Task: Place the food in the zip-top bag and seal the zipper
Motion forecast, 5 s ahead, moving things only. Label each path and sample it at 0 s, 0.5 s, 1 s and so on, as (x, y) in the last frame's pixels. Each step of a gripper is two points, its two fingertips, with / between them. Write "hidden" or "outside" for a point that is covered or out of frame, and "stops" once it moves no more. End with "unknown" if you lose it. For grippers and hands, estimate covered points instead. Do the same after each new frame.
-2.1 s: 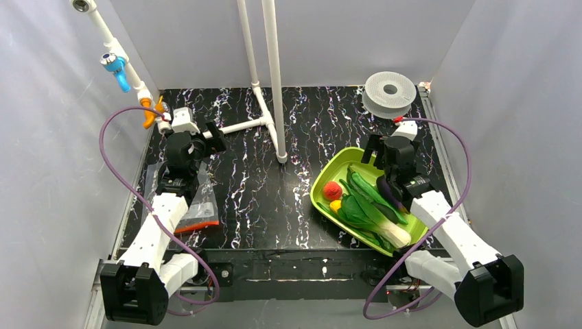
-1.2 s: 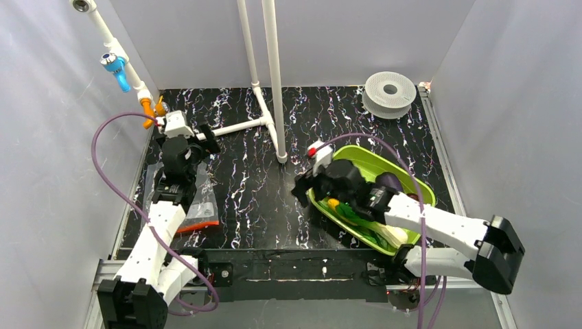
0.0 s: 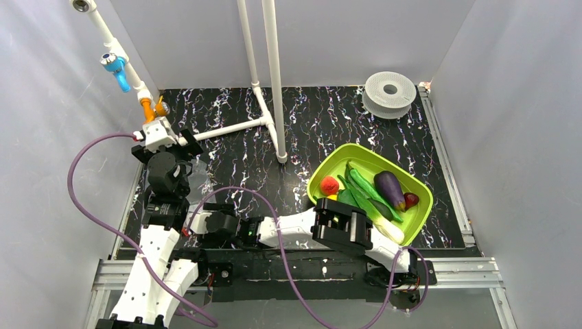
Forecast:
clear zip-top bag with orange zipper: (182, 197) (195, 200) (201, 195) (201, 195) (207, 190) (214, 183) (234, 175) (248, 177) stops
robot's left gripper: (156, 142)/(185, 131) (174, 153)/(202, 144) (195, 205)/(215, 195) (199, 217)/(219, 205) (210, 216)/(230, 208) (220, 207)/(240, 202) (226, 175)/(250, 187) (241, 174)/(259, 193) (253, 186)/(262, 198) (255, 185)/(264, 198) (253, 185)/(259, 192)
robot's right gripper: (211, 224)/(216, 205) (232, 214)/(232, 214) (251, 213)/(252, 212) (230, 219)/(249, 215) (231, 205)/(245, 208) (241, 199)/(241, 199) (276, 183)/(276, 183) stops

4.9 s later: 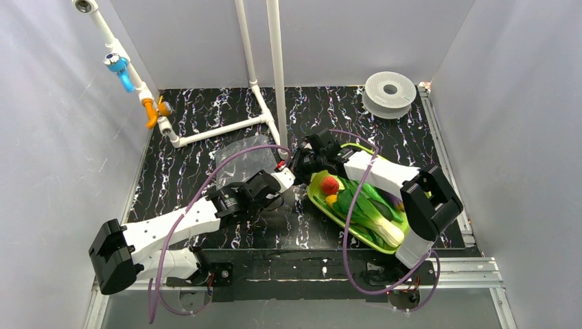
clear zip-top bag with orange zipper: (251, 175) (252, 174) (255, 172) (256, 171) (256, 170) (256, 170) (256, 170) (251, 171) (240, 178) (229, 188) (224, 193)
robot's left gripper: (255, 186)/(261, 194) (251, 185)/(255, 190) (251, 183)/(251, 183) (245, 178)/(245, 178) (241, 176)/(241, 176) (241, 176)/(241, 176) (241, 176)/(241, 176) (240, 176)/(240, 176) (219, 181)/(236, 187) (220, 190)/(222, 191) (207, 182)/(207, 182)
robot's right gripper: (276, 182)/(276, 182) (276, 179)/(276, 179) (273, 178)/(281, 184) (276, 168)/(293, 169) (256, 200)/(272, 191) (241, 191)/(253, 185) (238, 193)/(249, 187) (241, 183)/(244, 181) (239, 184)/(239, 184) (225, 189)/(225, 189) (251, 200)/(251, 200)

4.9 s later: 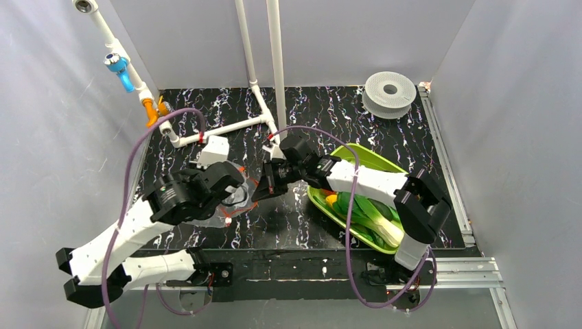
clear zip-top bag with orange zipper: (224, 194) (224, 192) (229, 188) (230, 188) (228, 185) (227, 183) (227, 183) (238, 193) (246, 203) (246, 206) (246, 209)
round red peach: (329, 186) (329, 186) (329, 186) (329, 186) (329, 186) (331, 185) hidden hidden (287, 190) (276, 195) (242, 211)
robot's left gripper: (208, 182)/(208, 182) (230, 180)/(230, 180) (240, 177)/(240, 177) (245, 189)/(245, 189) (245, 183)/(245, 183) (245, 182)/(245, 182) (245, 183)/(245, 183) (260, 192)/(260, 192) (265, 197)/(265, 197) (262, 200)/(262, 200) (262, 201)/(262, 201)
robot's right gripper: (252, 200)/(252, 200) (269, 186)/(277, 187) (305, 176)/(323, 174) (324, 181)/(344, 179) (320, 186)/(340, 180) (321, 189)/(340, 181) (322, 182)/(338, 175) (303, 188)/(318, 179) (276, 205)/(288, 194) (269, 207)/(284, 194) (271, 203)/(288, 189)

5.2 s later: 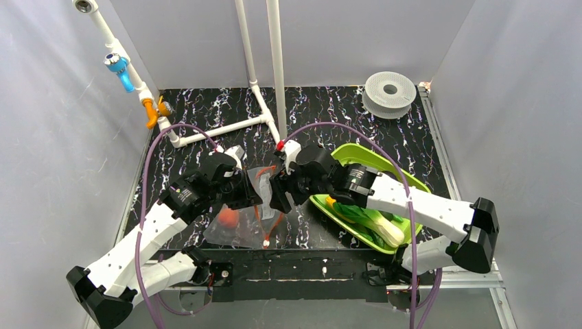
clear zip-top bag with orange zipper: (246, 210) (246, 211) (246, 212) (246, 214) (246, 214) (246, 214) (246, 214) (246, 214) (248, 214) (251, 215) (256, 219)
round red peach: (228, 218) (228, 218) (228, 219) (228, 220) (228, 220) (228, 220) (228, 220) (228, 220) (230, 222) (233, 224) (236, 238)
purple eggplant: (390, 190) hidden hidden (387, 186) (383, 180) (357, 185) (326, 193) (295, 201) (281, 203) (276, 201) (255, 220)
robot's right gripper: (270, 205)/(286, 190) (306, 183)/(327, 174) (363, 167)/(388, 175) (386, 180)/(408, 195) (366, 182)/(389, 193) (362, 184)/(380, 190) (358, 163)/(377, 167) (310, 195)/(322, 192) (279, 221)/(292, 219) (271, 218)/(287, 218) (264, 208)/(284, 208)

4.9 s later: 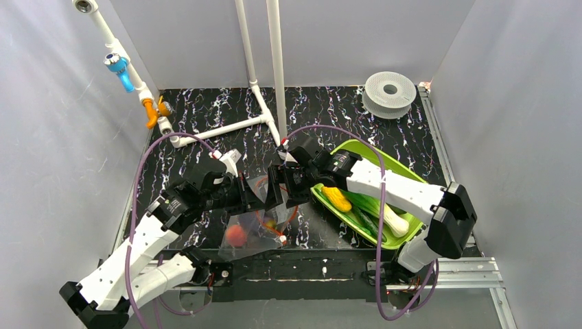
round red peach: (236, 235) (236, 249) (235, 250) (242, 248) stops
purple eggplant: (257, 218) (245, 229) stops
yellow oblong vegetable: (337, 198) (337, 198) (337, 198) (337, 198) (337, 198) (335, 198) (334, 198) (333, 194) (324, 186) (297, 186) (277, 194)
robot's right gripper: (264, 208)/(285, 207) (275, 203)/(296, 199) (326, 194)/(346, 190) (336, 200)/(343, 198) (335, 199)/(346, 196) (329, 201)/(344, 196) (328, 203)/(343, 197) (327, 196)/(341, 191) (316, 193)/(329, 190) (281, 198)/(292, 193) (266, 204)/(277, 200)

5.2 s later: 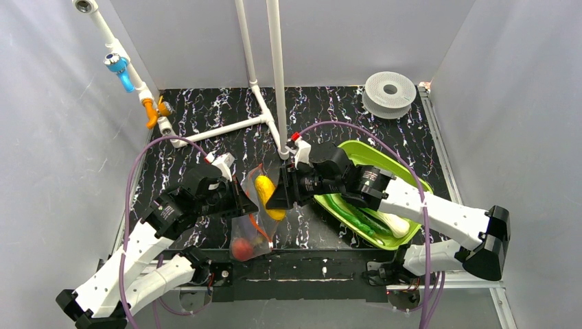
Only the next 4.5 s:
yellow oblong vegetable: (270, 197) (268, 195) (265, 200) (262, 209) stops
robot's right gripper: (266, 205)/(277, 201) (262, 203)/(275, 201) (262, 204)/(278, 200) (260, 204)/(279, 199) (290, 183)/(308, 176) (364, 173)/(385, 178) (391, 178)/(409, 196) (389, 190)/(406, 211) (380, 192)/(397, 212) (385, 190)/(397, 204)

